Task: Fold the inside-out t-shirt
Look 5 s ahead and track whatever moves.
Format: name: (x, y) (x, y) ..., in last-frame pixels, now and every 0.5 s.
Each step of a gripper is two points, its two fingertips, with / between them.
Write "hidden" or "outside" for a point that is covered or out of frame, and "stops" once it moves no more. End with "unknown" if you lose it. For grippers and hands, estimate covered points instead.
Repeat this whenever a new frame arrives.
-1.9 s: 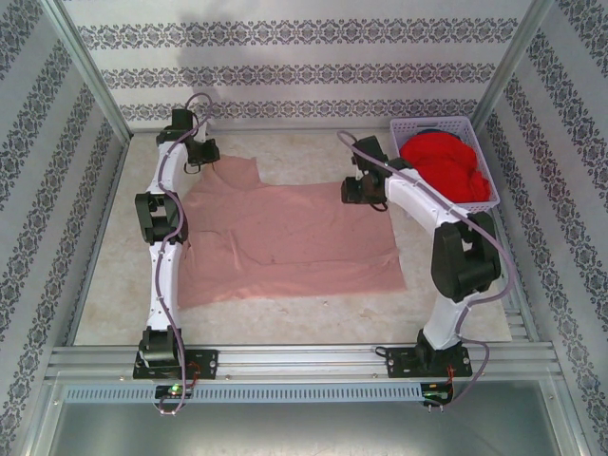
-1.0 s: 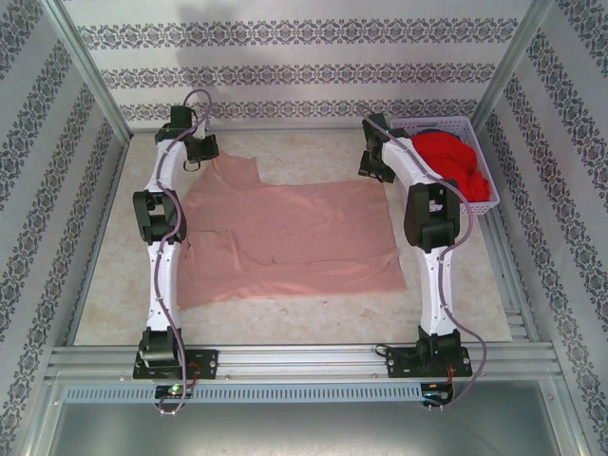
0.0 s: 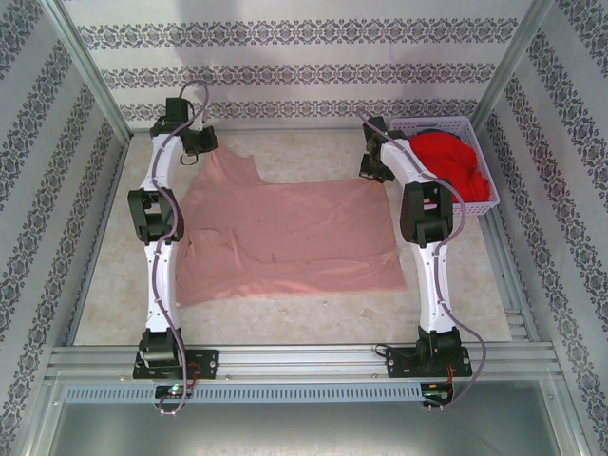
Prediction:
pink t-shirt: (278, 235) (277, 235) (277, 238) (280, 246) (280, 249) stops
robot's left gripper: (218, 142)/(218, 142) (215, 138)/(215, 138) (211, 145)/(212, 145) (201, 174)/(202, 173) (197, 188)/(197, 188) (201, 201)/(201, 201) (205, 209)/(205, 209) (213, 251)/(213, 251) (211, 250)/(211, 250) (210, 245)/(210, 245) (200, 255)/(216, 244)
robot's right gripper: (376, 175)/(377, 176) (378, 176)/(379, 176) (382, 183)/(383, 183) (386, 204)/(387, 204) (386, 209)/(386, 209) (387, 210)/(388, 210) (388, 211)/(389, 211) (379, 214)/(393, 215) (350, 225)/(361, 224) (357, 222)/(368, 222) (354, 215)/(367, 215)

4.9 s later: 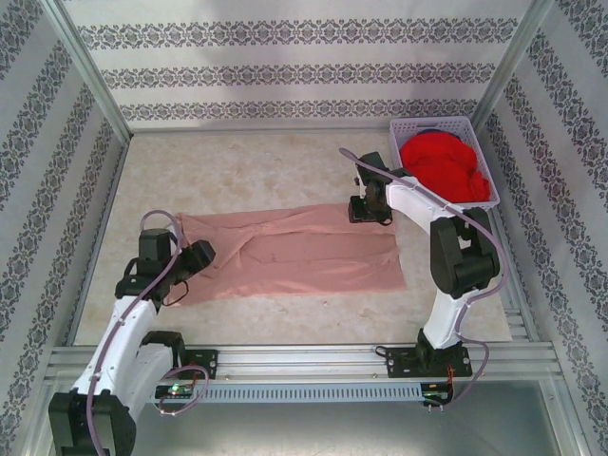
robot's left gripper: (200, 259)/(214, 249) (215, 233)/(232, 223) (236, 225)/(240, 223) (253, 245)/(253, 245) (219, 230)/(234, 225) (231, 224)/(236, 223) (235, 228)/(235, 228) (245, 256)/(257, 253) (204, 267)/(219, 259) (207, 279)/(218, 273) (210, 283)/(216, 279)
robot's right gripper: (354, 216)/(367, 215) (352, 216)/(365, 216) (352, 216)/(365, 216) (352, 217)/(365, 216) (347, 218)/(360, 217) (347, 219)/(360, 218) (348, 219)/(360, 218) (347, 218)/(360, 217) (272, 236)/(284, 234) (249, 263)/(260, 262) (248, 266)/(256, 265)

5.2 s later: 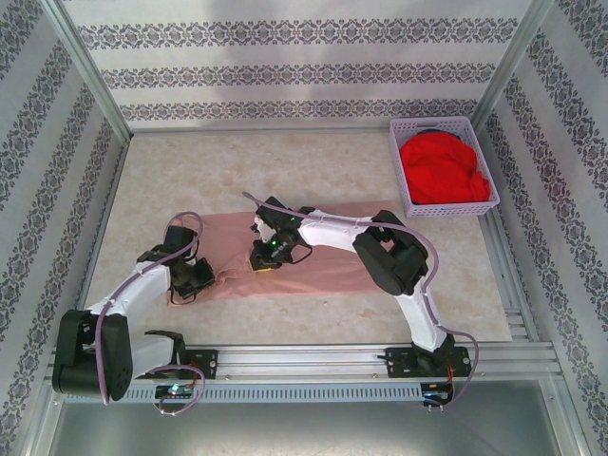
pink t-shirt: (282, 253) (282, 253) (282, 253) (282, 253) (282, 253) (282, 253) (282, 253) (286, 248) (289, 244) (293, 239) (291, 238)
robot's left gripper: (212, 282)/(214, 281) (205, 274)/(205, 273) (203, 274)/(203, 274) (204, 275)/(204, 274) (204, 274)/(204, 274) (201, 278)/(203, 277) (173, 267)/(195, 251) (176, 250)/(199, 231) (207, 243)/(233, 231) (221, 220)/(247, 210) (181, 214)/(209, 202)
robot's right gripper: (251, 268)/(255, 268) (254, 266)/(255, 266) (249, 264)/(259, 264) (248, 271)/(258, 269) (254, 270)/(257, 270) (255, 275)/(261, 274) (252, 248)/(264, 246) (248, 236)/(263, 232) (322, 217)/(337, 219) (349, 208)/(364, 212) (325, 203)/(341, 204)

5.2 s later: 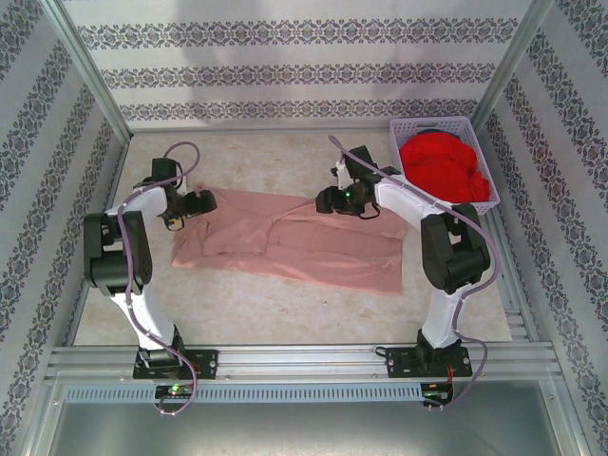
pink t-shirt: (291, 238) (291, 238) (291, 238) (292, 238) (294, 238) (294, 238) (283, 237) (260, 232) (262, 230) (277, 231) (282, 231)
robot's left gripper: (187, 214)/(214, 205) (189, 211)/(217, 204) (192, 214)/(219, 207) (208, 216)/(226, 211) (220, 218)/(228, 216) (222, 217)/(222, 217) (208, 207)/(208, 207) (171, 202)/(171, 202) (195, 195)/(196, 195) (252, 204)/(252, 204) (266, 205)/(266, 205)
robot's right gripper: (318, 206)/(334, 207) (315, 209)/(331, 210) (313, 211)/(329, 212) (313, 212)/(329, 214) (313, 213)/(329, 214) (313, 214)/(329, 215) (319, 214)/(335, 216) (322, 211)/(338, 213) (328, 209)/(344, 211) (337, 208)/(354, 211) (339, 212)/(356, 215)

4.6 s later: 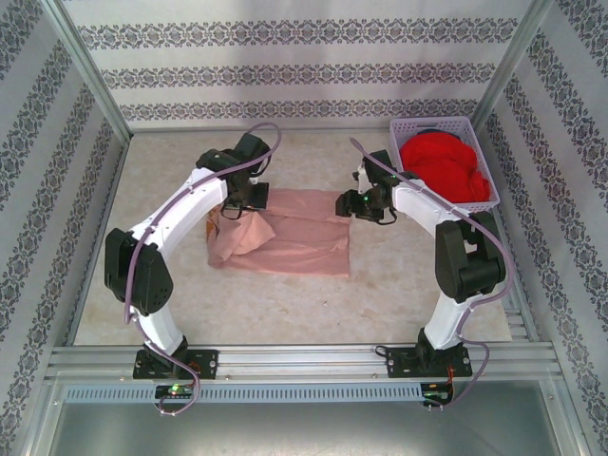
pink t-shirt: (279, 231) (283, 231) (288, 232) (293, 233) (299, 234) (304, 235) (304, 235) (304, 235) (306, 233) (308, 231) (310, 229)
robot's left gripper: (258, 206)/(259, 206) (269, 206)/(269, 206) (295, 218)/(295, 218) (306, 217)/(306, 217) (327, 218)/(328, 218) (336, 217)/(358, 219) (273, 214)/(296, 211) (247, 213)/(271, 208) (245, 229)/(268, 224) (260, 232)/(283, 229) (303, 228)/(323, 230)
robot's right gripper: (339, 210)/(355, 212) (339, 212)/(356, 215) (344, 212)/(360, 215) (346, 213)/(362, 216) (350, 216)/(366, 219) (367, 219)/(384, 224) (326, 229)/(348, 223) (321, 221)/(332, 214) (348, 189)/(351, 189) (353, 190)/(368, 192) (337, 203)/(349, 203)

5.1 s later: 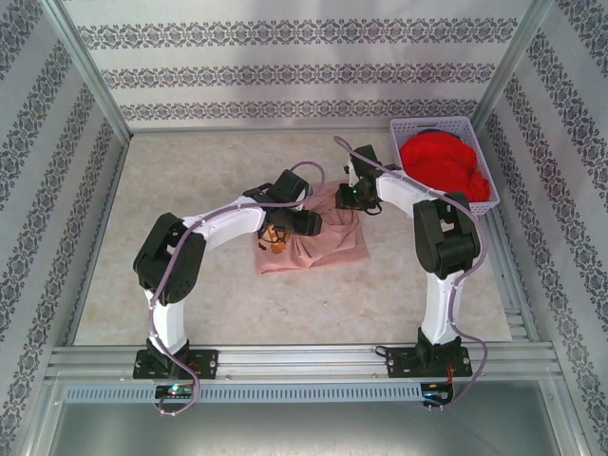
pink t-shirt: (311, 229) (311, 229) (314, 226) (313, 229) (313, 229) (314, 227) (309, 227) (297, 233) (284, 238) (277, 241) (274, 242)
robot's left gripper: (303, 227)/(321, 229) (327, 224)/(328, 224) (378, 232)/(385, 237) (351, 232)/(365, 243) (280, 216)/(298, 215) (276, 228)/(294, 228) (285, 198)/(304, 198) (257, 237)/(277, 235) (246, 229)/(263, 225) (242, 245)/(251, 243) (248, 252)/(248, 252)
robot's right gripper: (339, 202)/(347, 202) (348, 186)/(349, 186) (351, 185)/(358, 187) (364, 200)/(379, 205) (350, 231)/(357, 232) (364, 218)/(380, 220) (347, 240)/(360, 243) (347, 209)/(359, 211) (323, 221)/(337, 221) (319, 233)/(332, 235) (316, 228)/(329, 230)

